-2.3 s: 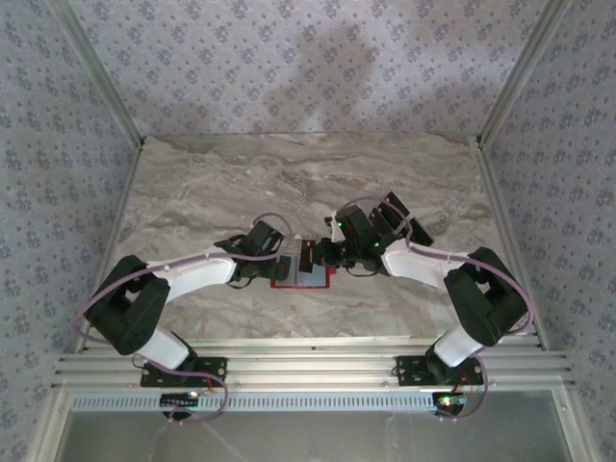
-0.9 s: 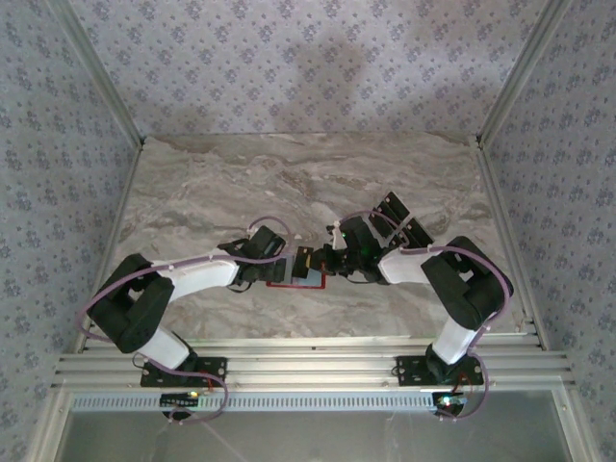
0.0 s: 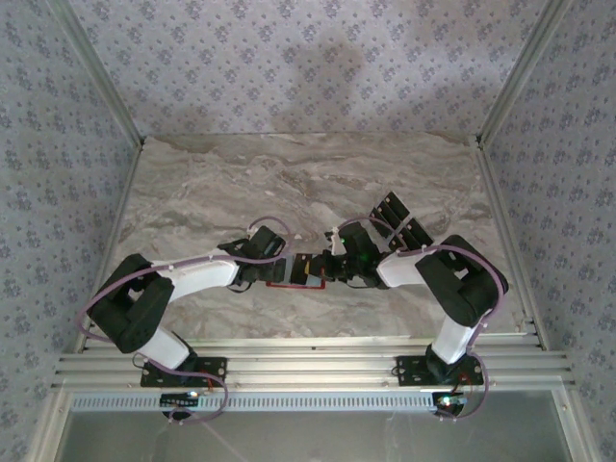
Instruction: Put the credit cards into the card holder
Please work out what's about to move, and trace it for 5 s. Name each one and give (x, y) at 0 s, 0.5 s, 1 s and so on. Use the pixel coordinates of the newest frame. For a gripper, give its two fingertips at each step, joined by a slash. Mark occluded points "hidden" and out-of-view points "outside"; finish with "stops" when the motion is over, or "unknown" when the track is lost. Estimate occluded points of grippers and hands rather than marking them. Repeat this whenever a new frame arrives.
black credit card: (300, 269) (300, 269) (299, 269) (297, 269) (294, 269) (293, 269) (294, 269) (294, 269) (293, 269) (288, 269) (284, 269)
robot's left gripper: (244, 264)/(275, 268) (244, 264)/(275, 268) (244, 264)/(275, 268) (244, 264)/(275, 268) (244, 264)/(275, 268) (239, 265)/(271, 268) (226, 261)/(259, 261) (225, 267)/(258, 268) stops
robot's right gripper: (307, 270)/(307, 271) (305, 272)/(306, 272) (306, 272)/(306, 272) (304, 272)/(305, 272) (301, 271)/(301, 271) (297, 268)/(304, 271) (304, 261)/(312, 262) (308, 267)/(310, 267) (304, 268)/(306, 268) (296, 267)/(298, 267) (288, 268)/(290, 268)

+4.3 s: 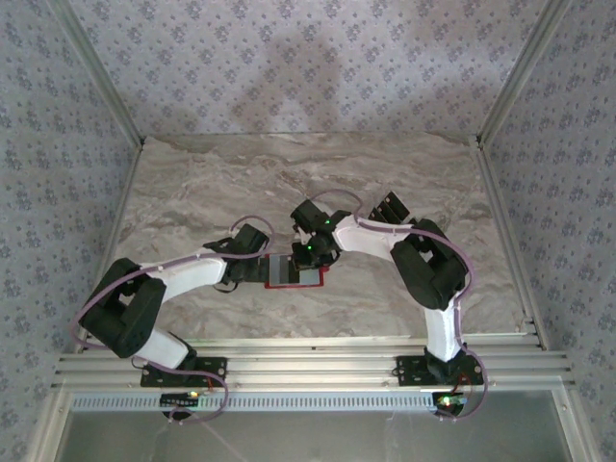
black credit card: (290, 269) (286, 269) (283, 269) (282, 269) (280, 269) stops
robot's left gripper: (228, 269)/(260, 270) (229, 269)/(260, 270) (229, 269)/(260, 270) (224, 272)/(256, 270) (225, 273)/(257, 272) (226, 273)/(258, 272) (227, 273)/(258, 272) (223, 265)/(256, 262) (241, 264)/(273, 264) stops
robot's right gripper: (300, 267)/(302, 267) (291, 268)/(293, 268) (286, 267)/(288, 267) (296, 267)/(297, 266) (294, 268)/(296, 268) (289, 268)/(290, 268) (287, 269)/(288, 269) (298, 257)/(301, 257) (302, 267)/(305, 267) (303, 278)/(315, 277) (306, 288)/(318, 289)

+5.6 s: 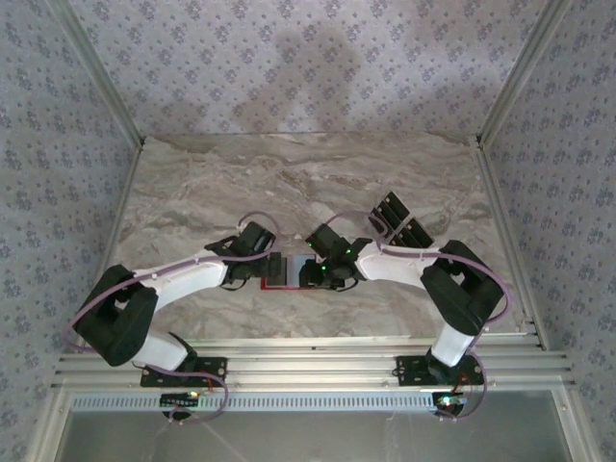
robot's left gripper: (241, 262)/(273, 262) (241, 261)/(273, 262) (241, 262)/(273, 262) (237, 259)/(270, 258) (227, 256)/(260, 252) (225, 257)/(258, 253) (233, 265)/(266, 264) (236, 261)/(269, 261) stops
robot's right gripper: (304, 283)/(314, 284) (304, 282)/(313, 283) (307, 282)/(310, 282) (305, 279)/(305, 279) (281, 268)/(282, 268) (281, 257)/(290, 257) (363, 228)/(377, 228) (378, 225)/(391, 222) (377, 225)/(388, 222) (379, 224)/(383, 223) (380, 220)/(381, 220)

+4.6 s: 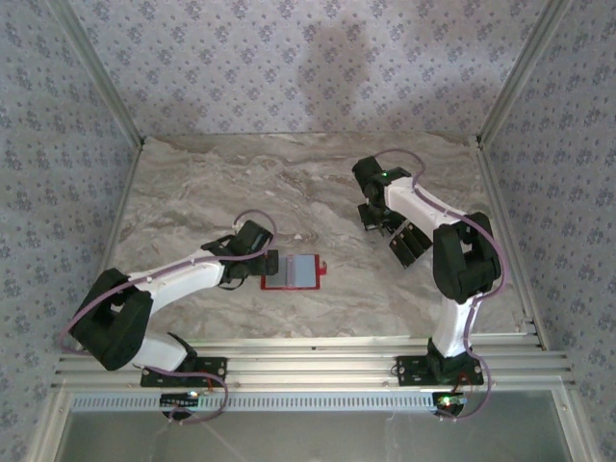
black credit card: hidden (377, 222) (344, 231) (315, 249) (300, 261) (295, 262) (292, 265) (291, 267) stops
robot's left gripper: (237, 261)/(270, 260) (236, 260)/(269, 260) (234, 262)/(267, 262) (236, 266)/(269, 267) (234, 272)/(267, 272) (231, 273)/(265, 272) stops
robot's right gripper: (380, 224)/(381, 223) (380, 219)/(380, 219) (359, 210)/(359, 210) (313, 256)/(313, 256) (304, 265)/(305, 265) (299, 266)/(299, 266) (298, 267)/(298, 267) (296, 268)/(296, 268) stops

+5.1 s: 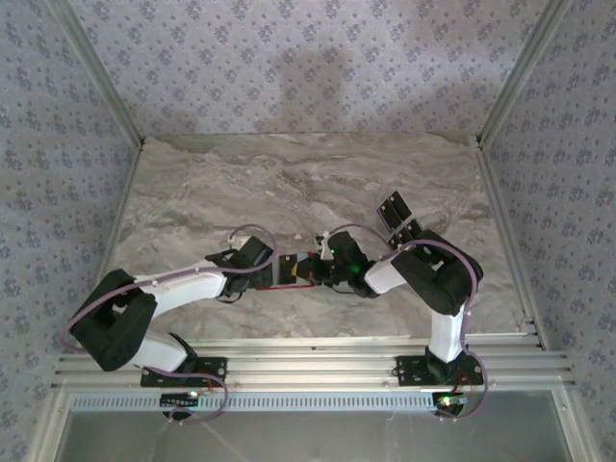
black credit card: (288, 269) (283, 269) (279, 270) (279, 270) (279, 270) (277, 270) (271, 272) (267, 274) (267, 275) (270, 273) (271, 271)
robot's left gripper: (229, 274)/(262, 272) (229, 274)/(262, 272) (228, 274)/(261, 272) (218, 269)/(252, 264) (210, 280)/(244, 274) (212, 282)/(245, 276) (213, 282)/(247, 276) (213, 282)/(247, 276) (212, 279)/(246, 273) (232, 263)/(266, 260) (247, 267)/(280, 267)
robot's right gripper: (294, 272)/(294, 272) (290, 272)/(290, 272) (283, 270)/(287, 271) (287, 266)/(299, 268) (293, 261)/(295, 261) (291, 266)/(292, 265) (283, 266)/(284, 266) (276, 270)/(277, 270) (285, 273)/(288, 272) (295, 269)/(298, 269) (297, 269)/(300, 268)

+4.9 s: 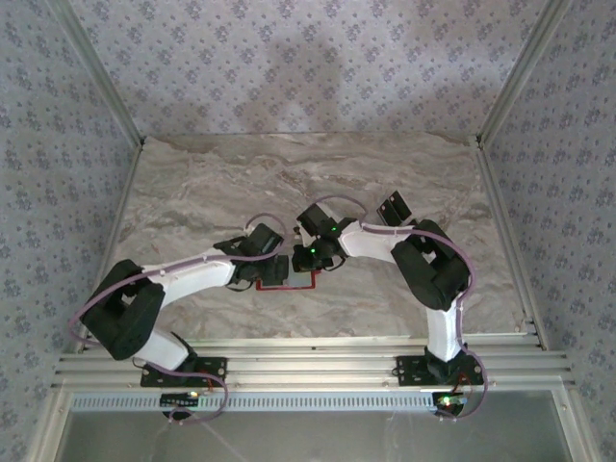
robot's left gripper: (247, 266)/(280, 267) (249, 268)/(282, 268) (246, 271)/(278, 271) (243, 269)/(275, 268) (230, 267)/(263, 263) (229, 270)/(262, 266) (235, 272)/(268, 270) (251, 274)/(283, 275) stops
robot's right gripper: (297, 268)/(300, 268) (298, 268)/(300, 268) (298, 268)/(300, 268) (299, 266)/(301, 266) (297, 263)/(307, 262) (296, 262)/(306, 261) (286, 265)/(296, 264) (284, 265)/(294, 264) (284, 265)/(294, 264) (283, 263)/(293, 263) (289, 262)/(302, 262)

